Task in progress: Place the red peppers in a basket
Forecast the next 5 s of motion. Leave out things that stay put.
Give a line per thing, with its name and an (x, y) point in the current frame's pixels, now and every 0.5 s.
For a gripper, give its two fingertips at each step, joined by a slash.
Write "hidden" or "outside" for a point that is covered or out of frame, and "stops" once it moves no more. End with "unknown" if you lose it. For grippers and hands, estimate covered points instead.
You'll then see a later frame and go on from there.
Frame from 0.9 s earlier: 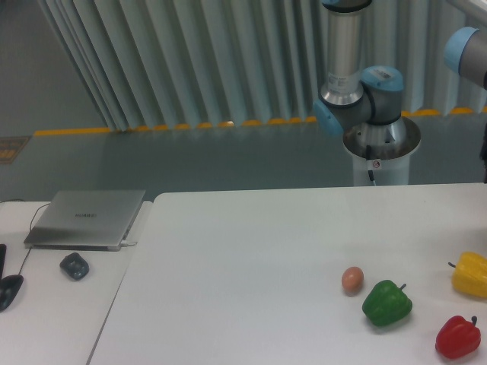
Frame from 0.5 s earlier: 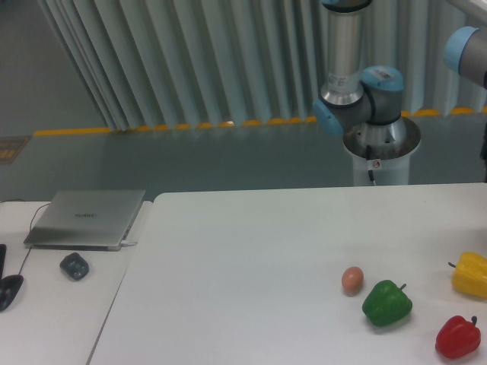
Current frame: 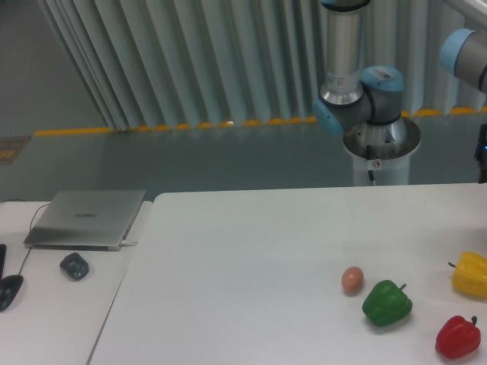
gripper: outside/(478, 183) outside/(466, 187) (468, 234)/(431, 209) (477, 272)/(438, 247) (481, 299)/(450, 269) (473, 318)/(440, 288) (473, 329)/(437, 301) (475, 335)/(439, 307) (478, 341)/(441, 312) (474, 347)/(438, 318) (469, 342)/(446, 323)

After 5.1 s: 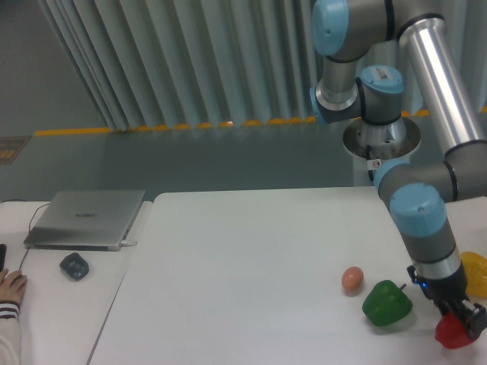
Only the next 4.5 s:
red bell pepper: (457, 328) (458, 305) hidden hidden hidden hidden hidden hidden hidden hidden
gripper: (469, 336)/(445, 317) (479, 278)/(454, 262) outside outside outside outside outside outside outside outside/(484, 204)

